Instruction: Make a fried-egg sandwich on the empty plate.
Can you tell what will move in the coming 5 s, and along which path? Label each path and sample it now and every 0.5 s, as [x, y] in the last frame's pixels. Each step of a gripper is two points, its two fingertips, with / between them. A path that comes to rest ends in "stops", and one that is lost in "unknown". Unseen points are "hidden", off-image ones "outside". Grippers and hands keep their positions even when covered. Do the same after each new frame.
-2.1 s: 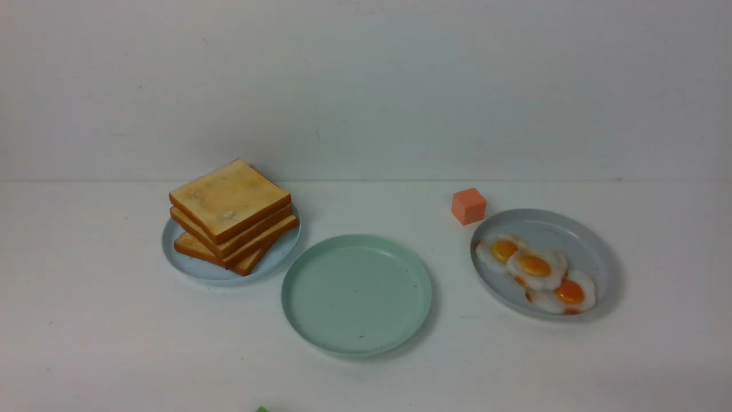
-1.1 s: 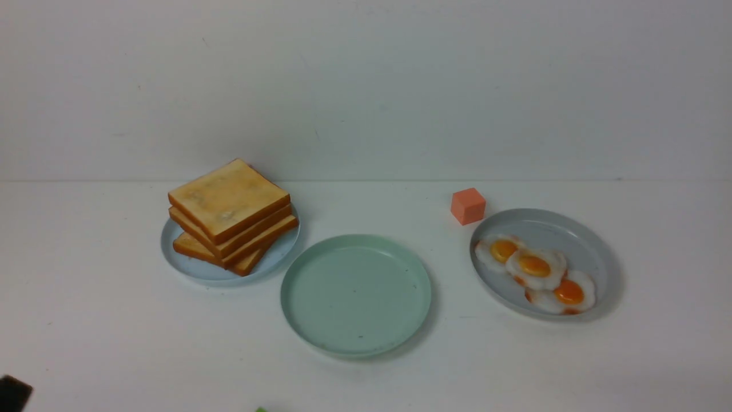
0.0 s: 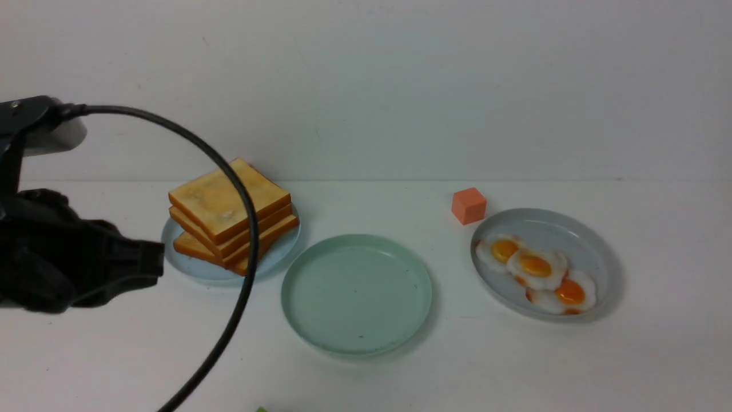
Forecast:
toast slice: [230, 200] [230, 200] [230, 200] [230, 200] [232, 200] [234, 199] [233, 196] [231, 197] [231, 199] [223, 192] [248, 180]
robot's left gripper: [151, 274]/[153, 274] [226, 236]/[226, 236] [203, 213]/[203, 213] [214, 212]/[221, 223] [213, 222]/[216, 231] [227, 214]/[238, 242] [226, 208]/[237, 229] [232, 206]/[244, 227] [230, 214]/[240, 228] [224, 210]/[231, 221] [236, 186]/[241, 193]

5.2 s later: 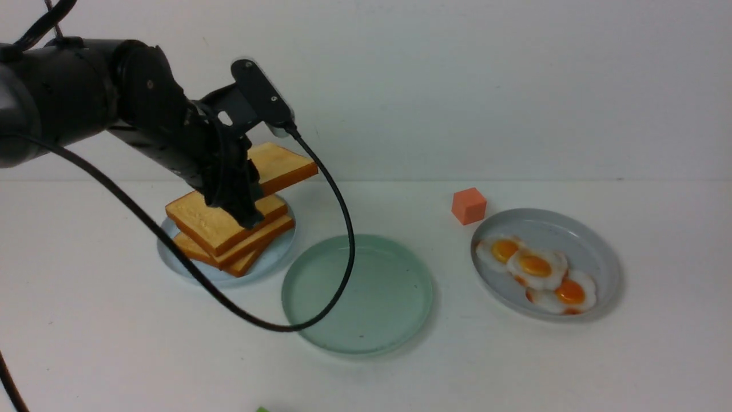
toast slice: [257, 175] [367, 272] [363, 294] stops
robot's left gripper: [254, 188]/[259, 196] [356, 284]/[360, 294] [357, 311]/[360, 321] [337, 264]/[360, 311] [170, 214]/[170, 214] [121, 334]/[121, 334] stops
robot's right gripper: outside outside outside outside [599, 265]/[613, 260] [538, 281]/[557, 267] [505, 302]/[544, 265] [511, 294]/[545, 260] [513, 279]/[549, 249] [517, 284]/[551, 254] [516, 287]/[548, 257]

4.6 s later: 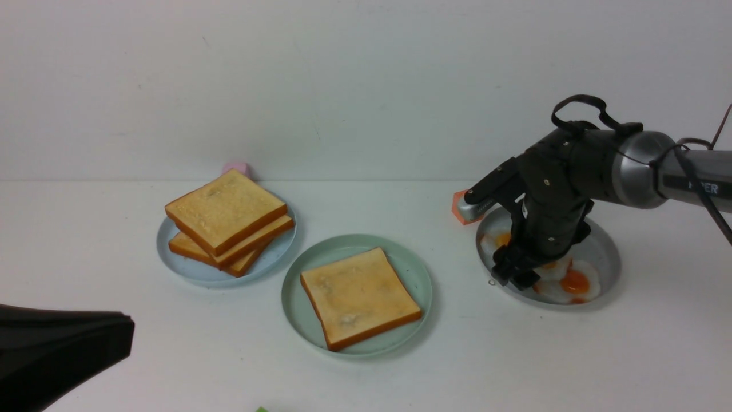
fried egg: [543, 260] [543, 259] [541, 259] [544, 243] [526, 229] [414, 257] [385, 267] [369, 280] [360, 287] [357, 296] [356, 296]
robot's left gripper: [125, 333]/[125, 333] [125, 332]/[125, 333] [124, 336]/[125, 337] [123, 341]/[125, 343] [123, 341]/[125, 343] [120, 338]/[122, 340] [121, 329]/[123, 332] [120, 329]/[124, 332] [122, 332]/[126, 336] [121, 352]/[125, 358] [199, 356]/[199, 356]
robot's right gripper: [517, 284]/[550, 254] [517, 286]/[547, 258] [520, 282]/[542, 260] [531, 257]/[535, 252] [546, 210]/[552, 205] [393, 254]/[398, 248] [365, 266]/[370, 259] [364, 265]/[368, 259] [354, 274]/[361, 264] [320, 295]/[362, 251] [475, 223]/[484, 214]

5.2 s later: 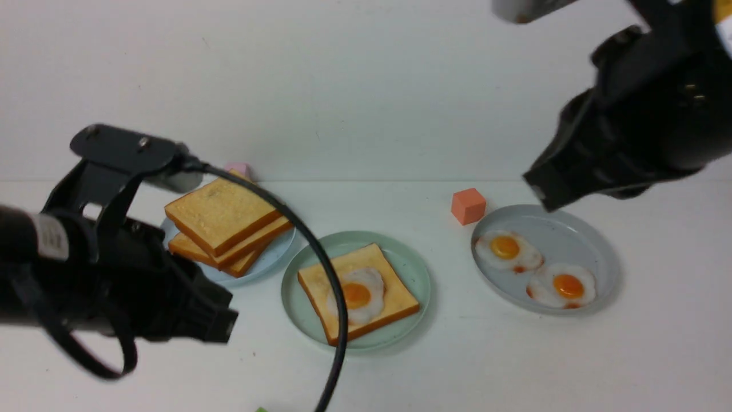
toast slice: [226, 213] [226, 213] [226, 213] [227, 211] [220, 198] [207, 176] [288, 235] [352, 283] stops
robot's left gripper: [221, 309]/[221, 309] [232, 209]/[232, 209] [224, 204]/[242, 213] [223, 217]/[251, 235] [234, 227]/[239, 230] [226, 182]/[229, 184] [357, 274]/[359, 277] [361, 300]/[362, 303] [356, 293]/[368, 315] [364, 191]/[376, 202] [71, 268]/[71, 268]
robot's right gripper: [544, 177]/[544, 177] outside outside outside outside outside outside outside stops

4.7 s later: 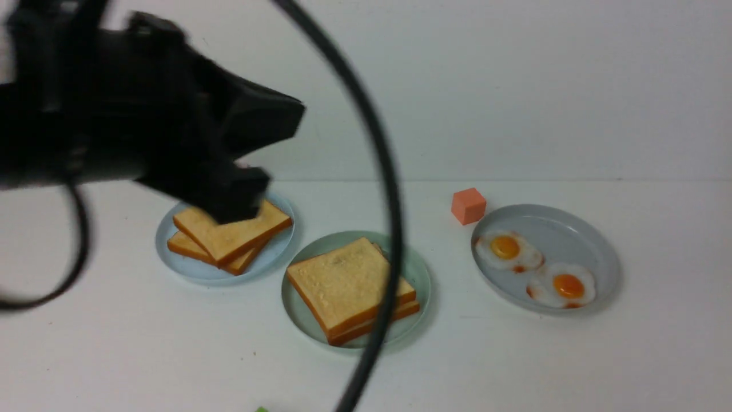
robot's left gripper: [282, 119]/[282, 119] [49, 372]/[49, 372] outside outside outside outside outside outside outside stops

